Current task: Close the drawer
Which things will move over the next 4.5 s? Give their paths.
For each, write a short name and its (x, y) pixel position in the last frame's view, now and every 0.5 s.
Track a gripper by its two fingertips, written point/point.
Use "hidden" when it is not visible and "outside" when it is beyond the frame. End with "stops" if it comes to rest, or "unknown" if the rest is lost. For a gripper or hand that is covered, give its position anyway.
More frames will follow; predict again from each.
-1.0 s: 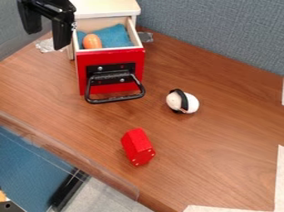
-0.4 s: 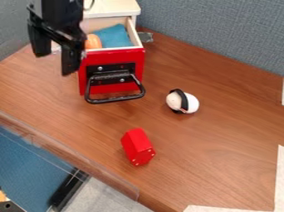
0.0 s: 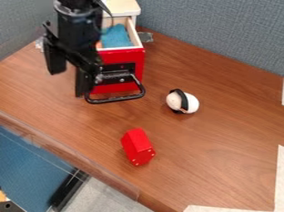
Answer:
red drawer with black handle: (110, 59) (110, 59) (110, 59) (110, 59) (110, 59) (110, 59) (109, 57) (108, 52) (104, 46) (101, 41)
red hexagonal block: (138, 147) (138, 147) (138, 147) (138, 147) (138, 147) (138, 147) (137, 153) (134, 165) (136, 167) (136, 167)
black robot gripper: (58, 73)/(81, 96) (76, 85)/(97, 109) (95, 97)/(114, 122) (105, 102)/(123, 127) (110, 101)/(127, 127) (114, 104)/(130, 130) (115, 108)/(132, 132) (114, 105)/(132, 125) (108, 84)/(126, 102) (105, 71)/(124, 89)

